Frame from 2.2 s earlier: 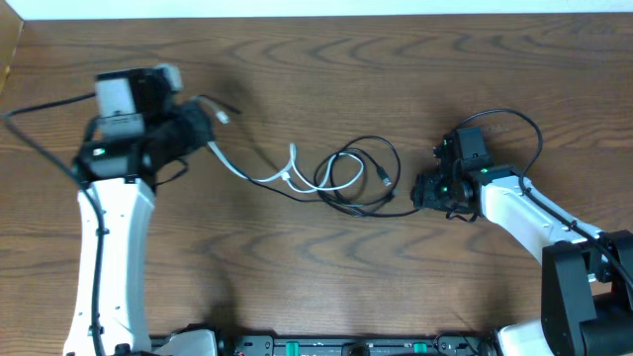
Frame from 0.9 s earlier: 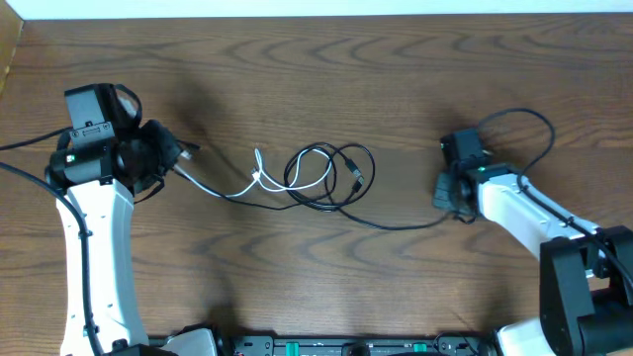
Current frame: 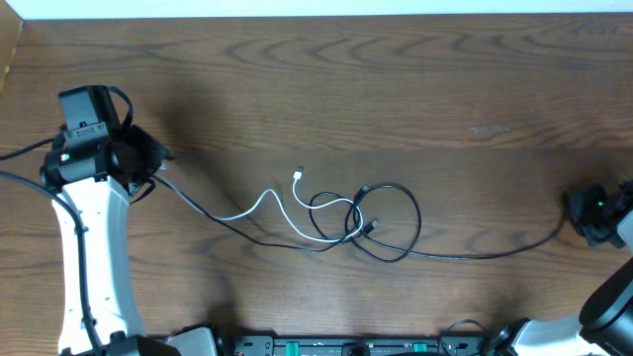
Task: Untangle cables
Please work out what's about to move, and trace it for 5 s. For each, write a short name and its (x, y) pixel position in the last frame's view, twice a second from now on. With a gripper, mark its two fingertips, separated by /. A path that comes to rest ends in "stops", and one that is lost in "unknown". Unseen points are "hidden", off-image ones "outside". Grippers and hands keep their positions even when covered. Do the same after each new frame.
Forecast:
white cable: (275, 209) (292, 211) (305, 211) (306, 212) (307, 209) (307, 200) (307, 190) (314, 184) (328, 181) (332, 179) (332, 179)
short black cable: (281, 218) (297, 226) (312, 230) (312, 232) (310, 230) (306, 225) (303, 221) (307, 218) (320, 217) (326, 216) (326, 216)
long black cable: (429, 229) (429, 229) (429, 229) (424, 228) (440, 219) (485, 197) (531, 176) (555, 175) (546, 196) (542, 201) (542, 201)
robot's left gripper: (147, 161)/(148, 159) (218, 164)/(219, 164) (265, 171)/(266, 170) (276, 174)/(277, 174) (265, 176)/(267, 176) (209, 173)/(211, 173) (147, 193)/(149, 192) (173, 191)/(174, 189) (230, 166)/(232, 166) stops
robot's right gripper: (568, 204)/(572, 213) (469, 182)/(492, 195) (405, 214)/(429, 213) (405, 224)/(413, 223) (408, 147)/(408, 147) (600, 98)/(600, 98) outside outside (600, 117)/(621, 139) (462, 136)/(485, 145) (386, 170)/(404, 171)

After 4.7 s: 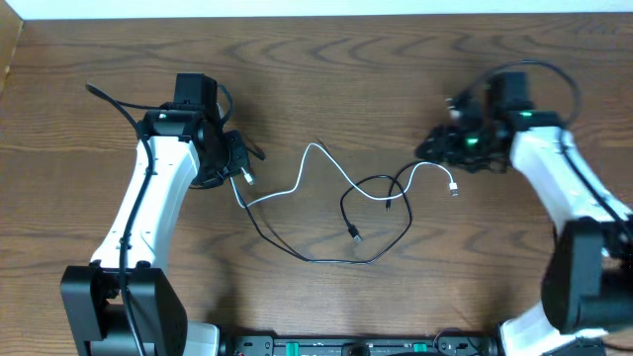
white cable: (332, 179) (333, 179) (334, 177) (316, 153) (326, 175) (320, 171) stops
short black cable: (326, 216) (326, 216) (326, 216) (318, 188) (324, 170) (319, 173) stops
long black cable: (542, 201) (542, 201) (542, 200) (514, 170) (546, 180) (578, 249) (576, 256) stops
robot's right gripper: (418, 152)/(440, 157) (385, 172)/(400, 174) (388, 172)/(388, 172) (373, 113)/(373, 113) (490, 76)/(490, 76) (603, 162)/(603, 162) (548, 176)/(576, 205) (519, 230)/(537, 249) (506, 249)/(523, 266) (514, 219)/(514, 219) (503, 217)/(513, 229)

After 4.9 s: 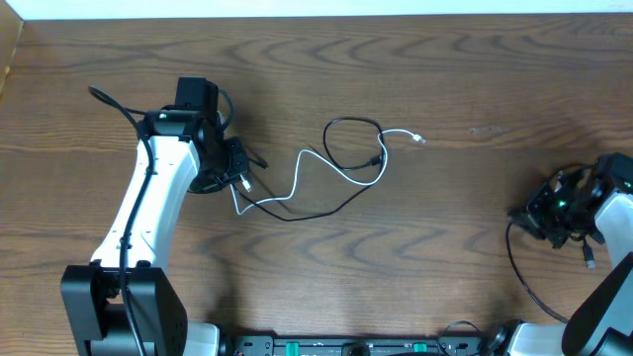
white cable: (320, 172) (320, 172) (320, 172) (320, 172) (320, 172) (320, 172) (320, 172) (320, 172) (336, 164) (332, 167) (331, 167)
short black cable: (319, 174) (319, 174) (319, 174) (319, 174) (319, 174) (319, 174) (319, 174) (319, 174) (335, 167) stops
long black cable: (572, 255) (572, 255) (572, 255) (573, 259) (572, 257) (591, 222) (611, 188) (591, 160) stops
robot's left gripper: (234, 176)/(236, 176) (234, 176)/(236, 176) (234, 176)/(236, 176) (234, 176)/(236, 176) (234, 176)/(236, 176) (234, 177)/(236, 177) (234, 177)/(236, 177) (234, 177)/(236, 177) (292, 161)/(293, 161) (295, 170)/(296, 170) (295, 170)/(296, 170)
robot's right gripper: (510, 214)/(513, 217) (498, 219)/(527, 250) (497, 238)/(521, 254) (504, 254)/(509, 257) (520, 213)/(520, 213) (629, 113)/(629, 113) outside (623, 116)/outside (473, 122)/(501, 134) (383, 147)/(410, 148) (365, 160)/(379, 162)

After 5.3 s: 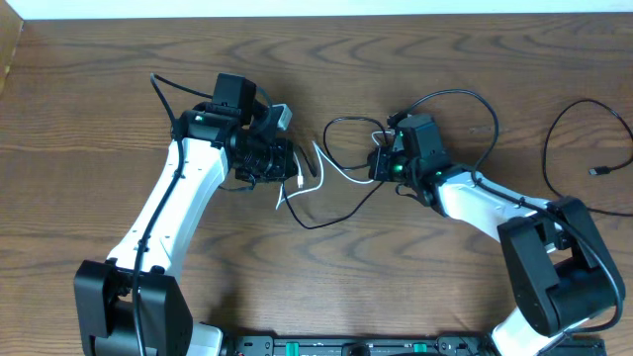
white cable: (329, 167) (405, 137) (457, 120) (468, 129) (453, 150) (437, 159) (435, 155) (433, 153) (431, 158) (429, 179) (434, 201)
short black cable: (336, 170) (371, 156) (395, 147) (395, 147) (395, 147) (395, 147) (395, 147) (395, 147) (394, 148) (391, 155) (387, 166)
robot's right gripper: (370, 156)/(370, 156) (421, 61)/(421, 61) (499, 43)/(499, 43) (543, 50)/(543, 50) (481, 171)/(481, 171) (468, 157)/(468, 157) (444, 160)/(453, 163) (425, 168)/(439, 172) (416, 186)/(431, 189) (413, 224)/(430, 225) (431, 236)/(446, 238)

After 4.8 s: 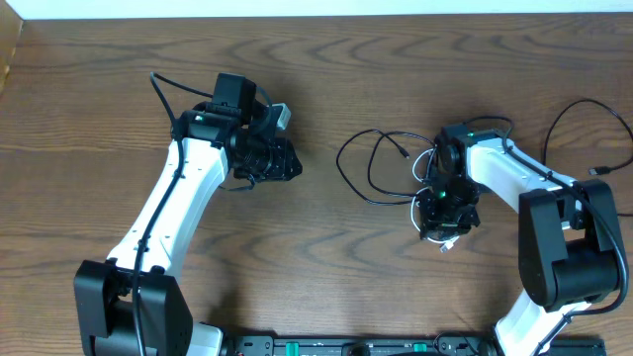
robot's left gripper: (286, 169)/(300, 169) (286, 169)/(300, 169) (286, 169)/(300, 169) (286, 169)/(300, 169) (286, 169)/(300, 169) (287, 169)/(300, 169) (286, 169)/(300, 169) (286, 170)/(300, 170) (286, 170)/(300, 170) (317, 147)/(334, 150) (353, 172)/(370, 174)
robot's right gripper: (423, 237)/(439, 238) (443, 236)/(447, 237) (432, 228)/(446, 229) (425, 180)/(456, 179) (417, 192)/(444, 192) (406, 198)/(422, 199) (402, 210)/(406, 211) (405, 220)/(405, 220) (397, 161)/(408, 157) (424, 185)/(441, 183) (439, 195)/(463, 196)

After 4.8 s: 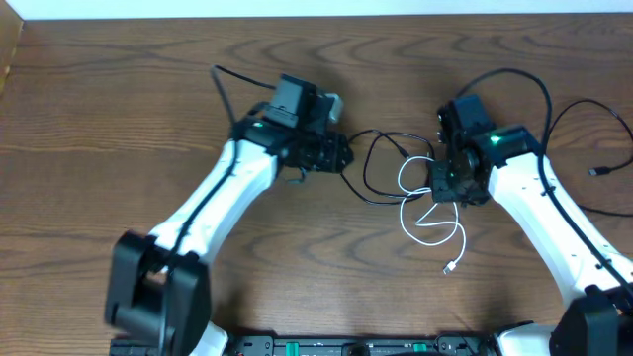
white cable: (429, 210) (429, 210) (429, 210) (431, 211) (435, 213) (436, 217) (436, 220) (452, 226) (515, 234) (543, 210) (573, 161)
short black cable: (386, 166) (386, 166) (386, 166) (386, 166) (386, 165) (386, 165) (386, 165) (383, 168) (375, 177) (364, 185) (363, 187)
long black cable: (591, 160) (591, 160) (591, 160) (591, 160) (591, 160) (591, 160) (591, 160) (591, 160) (591, 157) (588, 142) (589, 129)
robot's left gripper: (337, 157)/(354, 159) (374, 189)/(390, 194) (376, 197)/(392, 201) (376, 197)/(392, 201) (380, 190)/(396, 195) (379, 182)/(395, 187) (382, 176)/(398, 181) (373, 185)/(389, 189) (348, 189)/(365, 192) (328, 182)/(345, 183) (332, 185)/(349, 187)
robot's right gripper: (439, 191)/(462, 190) (433, 190)/(453, 190) (441, 189)/(453, 190) (444, 201)/(454, 203) (449, 209)/(449, 209) (452, 218)/(452, 218) (451, 218)/(451, 218) (471, 229)/(471, 229) (558, 244)/(558, 244) (573, 226)/(573, 226) (619, 111)/(619, 111)

